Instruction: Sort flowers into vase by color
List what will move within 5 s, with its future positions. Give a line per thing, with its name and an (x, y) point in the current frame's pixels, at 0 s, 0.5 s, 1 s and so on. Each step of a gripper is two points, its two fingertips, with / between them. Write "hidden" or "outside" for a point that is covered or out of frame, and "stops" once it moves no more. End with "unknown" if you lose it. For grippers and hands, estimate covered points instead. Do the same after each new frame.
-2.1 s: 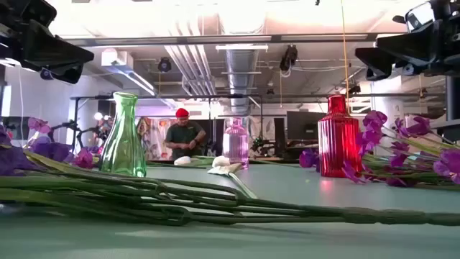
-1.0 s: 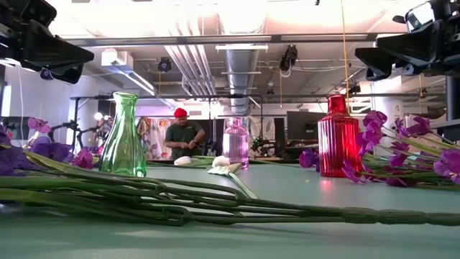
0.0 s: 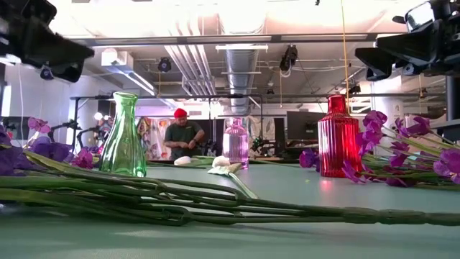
white tulip: (230, 173) (230, 173) (230, 173) (230, 173) (230, 173) (230, 173) (230, 173) (230, 173) (232, 173) (250, 175) (221, 114)
robot's left gripper: (98, 45)/(98, 45) outside outside (123, 23)/(123, 23) (126, 28)/(126, 28) (127, 18)/(127, 18) (122, 22)/(122, 22) (125, 27)/(125, 27) (125, 27)/(125, 27) (126, 31)/(126, 31) (127, 31)/(127, 31)
robot's right gripper: (372, 53)/(353, 63) (356, 37)/(345, 60) (317, 51)/(317, 71) (283, 39)/(285, 57) (254, 52)/(263, 71) (238, 90)/(253, 104) (223, 115)/(241, 127) (214, 149)/(234, 157) (217, 171)/(235, 175) (228, 174)/(228, 174) (208, 107)/(209, 108)

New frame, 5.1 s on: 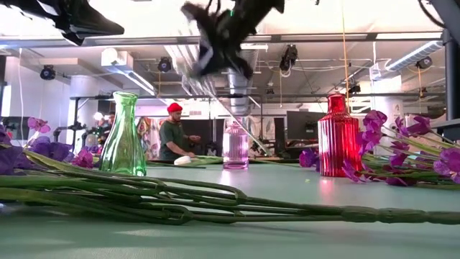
white tulip: (213, 96) (218, 48) (231, 45) (240, 50) (249, 55) (245, 65) (240, 76) (237, 86) (237, 90) (237, 93) (237, 96)
robot's left gripper: (129, 29)/(129, 29) (129, 30)/(129, 30) (132, 32)/(132, 32) (132, 31)/(132, 31) (132, 31)/(132, 31) (132, 31)/(132, 31) (132, 32)/(132, 32) (134, 35)/(134, 35) (136, 38)/(136, 38) (139, 24)/(139, 24) (127, 27)/(127, 27)
robot's right gripper: (194, 76)/(194, 76) (213, 40)/(213, 40) (256, 38)/(256, 39) (255, 46)/(255, 46) (252, 41)/(253, 42) (250, 48)/(250, 48) (243, 61)/(243, 62) (237, 72)/(237, 72) (236, 77)/(241, 82) (241, 88)/(250, 95) (253, 82)/(263, 90)

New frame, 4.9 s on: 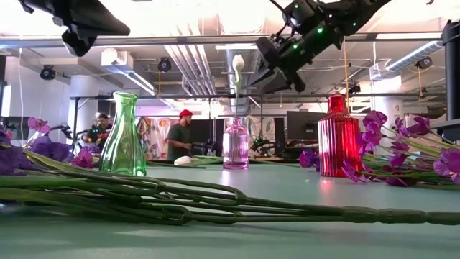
magenta flower bunch: (47, 153) (47, 153) (47, 153) (47, 153) (47, 153) (47, 153) (56, 149) (65, 107) (75, 52) hidden (72, 3)
robot's left gripper: (133, 28)/(133, 28) (80, 29)/(80, 29) outside outside outside outside outside outside (67, 13)/(67, 13) outside outside
robot's right gripper: (251, 84)/(261, 92) (262, 76)/(272, 85) (264, 52)/(271, 64) (263, 47)/(270, 60) (262, 45)/(269, 60) (265, 49)/(272, 62) (265, 50)/(273, 64) (265, 50)/(272, 63) (265, 49)/(272, 62) (265, 49)/(272, 62) (267, 52)/(272, 64)

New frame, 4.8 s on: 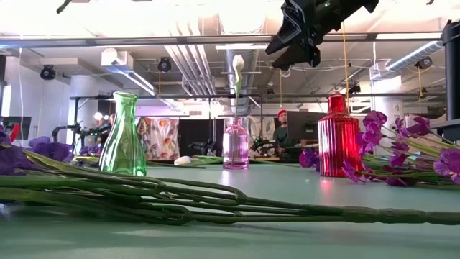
magenta flower bunch: (66, 3) (80, 4) hidden hidden (144, 10) (141, 17) (137, 24) (137, 45) (138, 59) stops
robot's left gripper: outside outside outside outside outside (138, 12)/(138, 12) (141, 25)/(141, 25) (142, 36)/(142, 32) (139, 42)/(137, 28) (116, 44)/(118, 32) (99, 40)/(100, 26)
robot's right gripper: (267, 52)/(273, 65) (267, 52)/(272, 64) (271, 54)/(275, 65) (280, 41)/(282, 54) (278, 46)/(280, 60) (277, 44)/(279, 58) (276, 42)/(278, 57) (276, 42)/(278, 57) (276, 43)/(279, 58) (277, 31)/(279, 52) outside/(280, 22)

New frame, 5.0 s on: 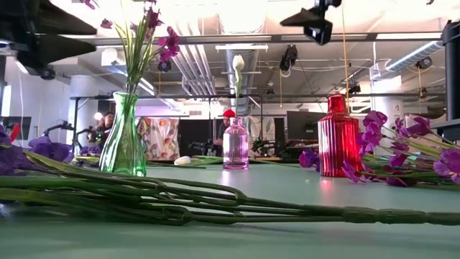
dark purple flower bunch: (137, 193) (137, 193) (137, 193) (137, 193) (137, 193) (138, 192) (139, 192) (141, 161) (145, 110) (151, 65) (169, 44)
robot's left gripper: (99, 40)/(100, 26) (65, 19)/outside (51, 7)/outside (47, 14)/outside (45, 18)/outside stops
robot's right gripper: outside/(280, 22) outside/(258, 10) (203, 9)/(213, 44) (148, 92)/(164, 114) (101, 115)/(135, 140) (71, 118)/(128, 148) (85, 172)/(139, 183) (110, 196)/(132, 196) (119, 183)/(122, 183) (126, 19)/(128, 22) outside

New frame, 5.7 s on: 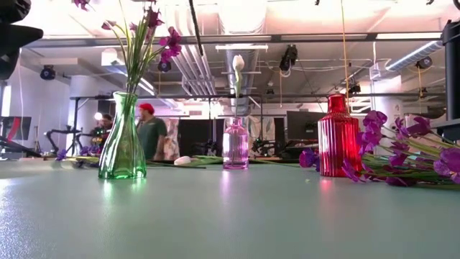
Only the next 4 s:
dark purple flower bunch: (193, 14) (231, 17) (289, 15) (324, 16) (331, 20) (329, 26) (328, 32) (328, 38) (328, 44)
robot's right gripper: outside outside outside outside outside (319, 4)/(320, 5) (317, 17)/(322, 23) (323, 13)/(332, 25) outside/(344, 14)

